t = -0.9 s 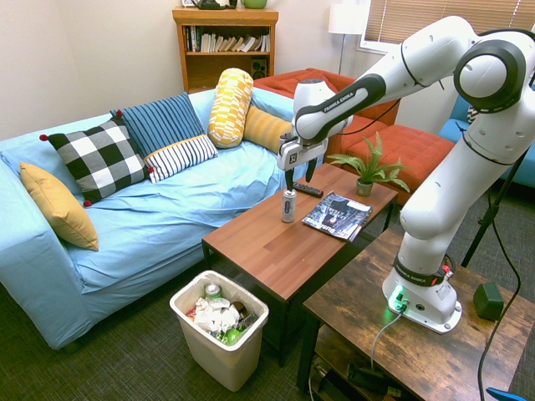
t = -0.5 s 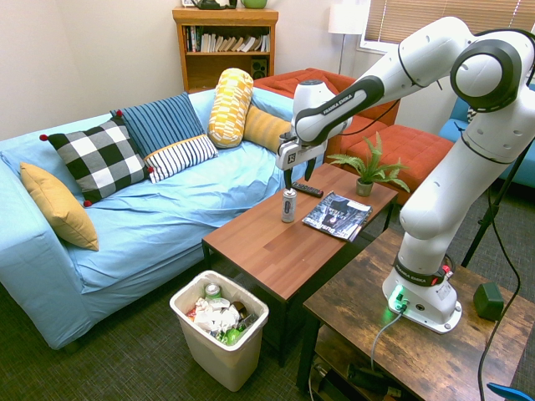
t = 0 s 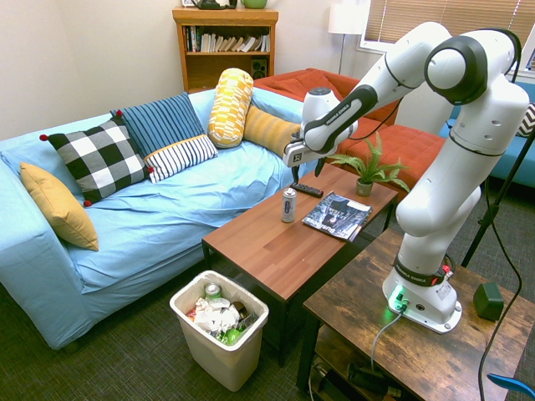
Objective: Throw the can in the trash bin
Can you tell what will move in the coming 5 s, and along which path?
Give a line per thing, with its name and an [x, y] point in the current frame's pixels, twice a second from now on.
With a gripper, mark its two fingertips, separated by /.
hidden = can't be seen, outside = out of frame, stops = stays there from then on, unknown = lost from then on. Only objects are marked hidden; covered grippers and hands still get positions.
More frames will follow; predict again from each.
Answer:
silver soda can: [288, 206] [288, 206] [288, 206] [288, 206] [288, 206] [290, 204] [280, 195] [256, 195] [243, 198] [218, 227] [204, 257]
robot gripper: [297, 184]/[317, 176] [291, 184]/[311, 178] [282, 190]/[302, 184] [281, 198]/[300, 193] [280, 200]/[299, 195] [282, 200]/[297, 196] [273, 192]/[287, 188] [248, 193]/[263, 186] [235, 197]/[250, 190] [209, 227]/[223, 218] [196, 259]/[209, 247]

